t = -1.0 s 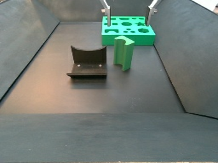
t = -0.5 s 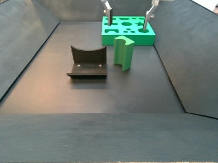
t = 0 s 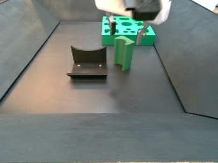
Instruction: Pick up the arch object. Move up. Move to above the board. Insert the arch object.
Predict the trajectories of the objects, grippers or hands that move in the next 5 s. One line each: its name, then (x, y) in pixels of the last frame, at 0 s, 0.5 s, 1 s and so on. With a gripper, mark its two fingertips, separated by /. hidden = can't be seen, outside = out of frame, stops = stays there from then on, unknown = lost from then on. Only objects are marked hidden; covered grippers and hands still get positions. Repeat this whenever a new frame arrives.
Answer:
green arch block: (124, 53) (124, 53) (119, 51) (118, 50) (117, 48) (118, 34) (117, 19) (116, 4) hidden hidden hidden
gripper: (113, 35)/(136, 43) (113, 40)/(129, 49) (115, 45)/(122, 50) (114, 45)/(121, 49) (113, 42)/(120, 47) (114, 28)/(121, 32) (112, 11)/(120, 15) outside outside outside outside

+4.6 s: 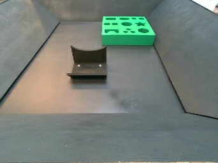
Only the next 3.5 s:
green arch block: hidden hidden hidden (111, 4) (111, 12) (112, 18) (112, 20) (113, 22)
gripper: outside outside outside (103, 2)/(112, 1) (105, 11)/(114, 10) (106, 14)/(115, 13) (107, 15)/(116, 16) (108, 19)/(117, 19)

